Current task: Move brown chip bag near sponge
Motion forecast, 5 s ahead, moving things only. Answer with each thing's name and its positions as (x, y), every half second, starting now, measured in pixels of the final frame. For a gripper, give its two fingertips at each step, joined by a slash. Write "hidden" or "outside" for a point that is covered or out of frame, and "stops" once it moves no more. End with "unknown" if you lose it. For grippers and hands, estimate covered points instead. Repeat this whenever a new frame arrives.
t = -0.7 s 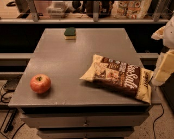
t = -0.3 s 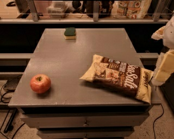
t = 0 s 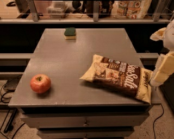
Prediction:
brown chip bag: (119, 78) (119, 78) (119, 78) (119, 77) (117, 74) (114, 65) (111, 55) (111, 44) (110, 39) (109, 34) (106, 30)
robot gripper: (153, 84)/(151, 38) (143, 87)/(144, 44) (131, 89)/(135, 50) (121, 88)/(126, 56) (116, 82)/(120, 63) (115, 68)/(119, 56) (113, 55)/(118, 44) (112, 45)/(117, 34) (110, 39)/(116, 29) (108, 34)/(113, 26) (105, 30)/(110, 23)

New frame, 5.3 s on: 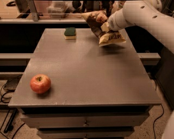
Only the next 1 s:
brown chip bag: (104, 28) (97, 29) (94, 31)
robot gripper: (101, 28)/(107, 22) (93, 29)/(99, 23) (87, 31)/(93, 25)

